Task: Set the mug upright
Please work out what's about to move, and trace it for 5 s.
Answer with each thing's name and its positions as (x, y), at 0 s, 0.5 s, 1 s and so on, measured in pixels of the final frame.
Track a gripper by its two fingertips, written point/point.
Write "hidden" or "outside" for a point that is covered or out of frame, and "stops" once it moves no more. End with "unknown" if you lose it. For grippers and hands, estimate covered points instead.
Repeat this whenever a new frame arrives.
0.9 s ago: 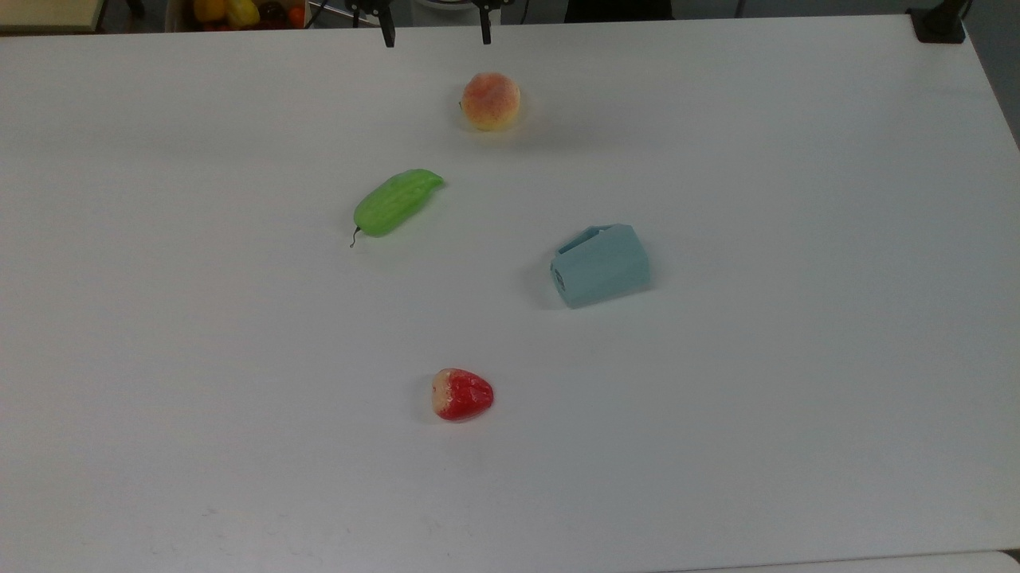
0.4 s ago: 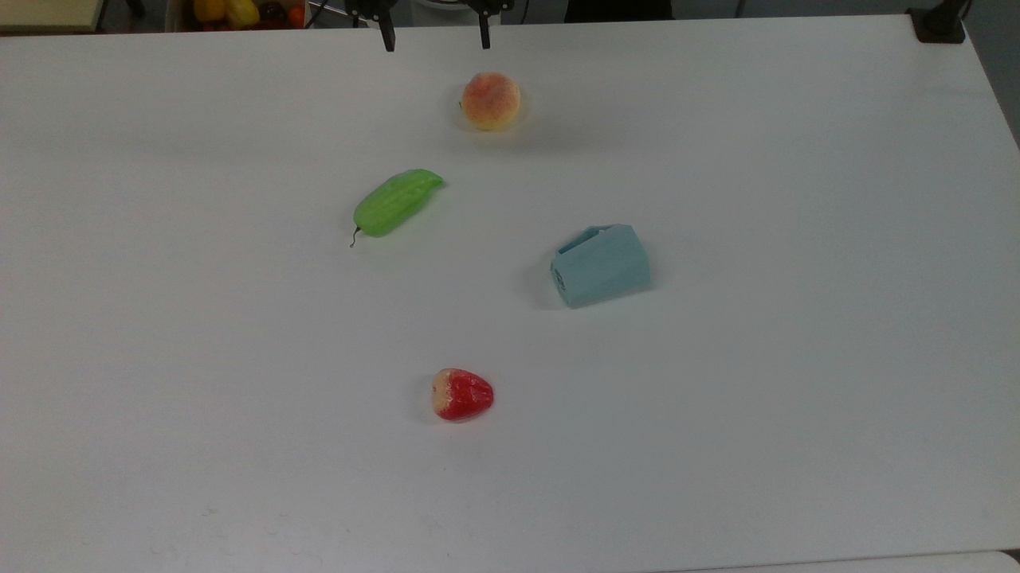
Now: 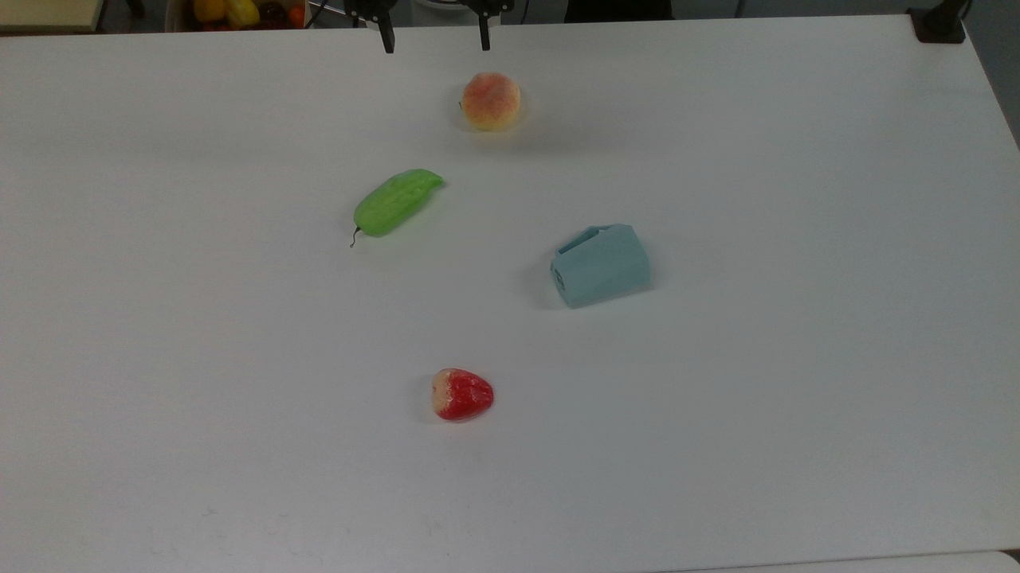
light blue hexagonal mug: (601, 266) (601, 266) (601, 266) (601, 266) (601, 266) (601, 266) (601, 266) (602, 268) (614, 269) (619, 247) (577, 211)
robot gripper: (389, 51)/(486, 48) (443, 89)/(538, 82) (523, 114)/(610, 109) (592, 149)/(665, 154) (621, 193)/(684, 202) (619, 223)/(674, 236) (593, 241)/(649, 257) (582, 258)/(631, 269) (588, 264)/(608, 268) (584, 242)/(604, 248) (540, 213)/(559, 217)

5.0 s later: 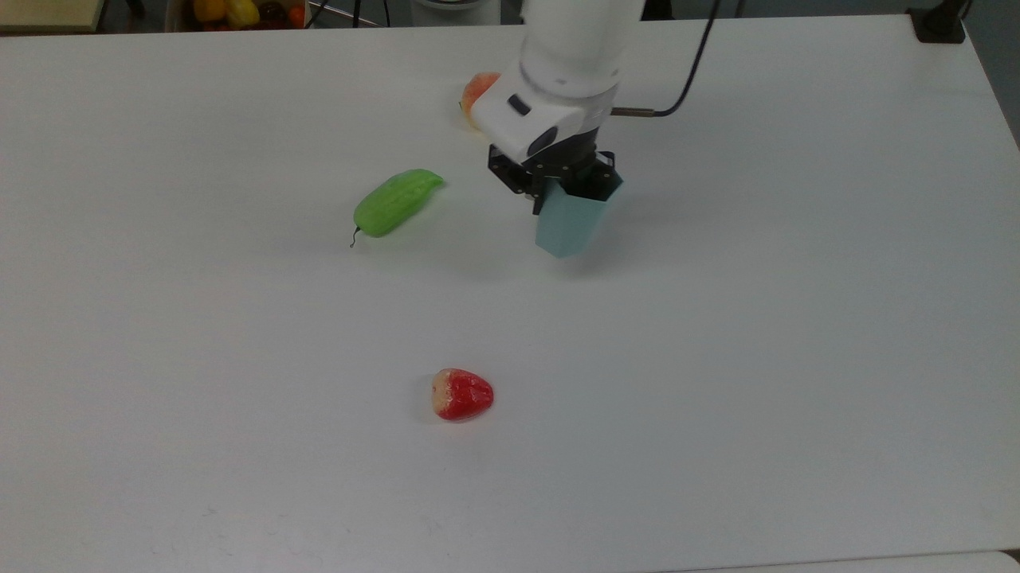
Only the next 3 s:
robot gripper: (537, 212)/(556, 215) (536, 210)/(555, 213) (540, 209)/(559, 212) (529, 213)/(575, 212) (507, 214)/(588, 201) (477, 129)/(566, 129) outside

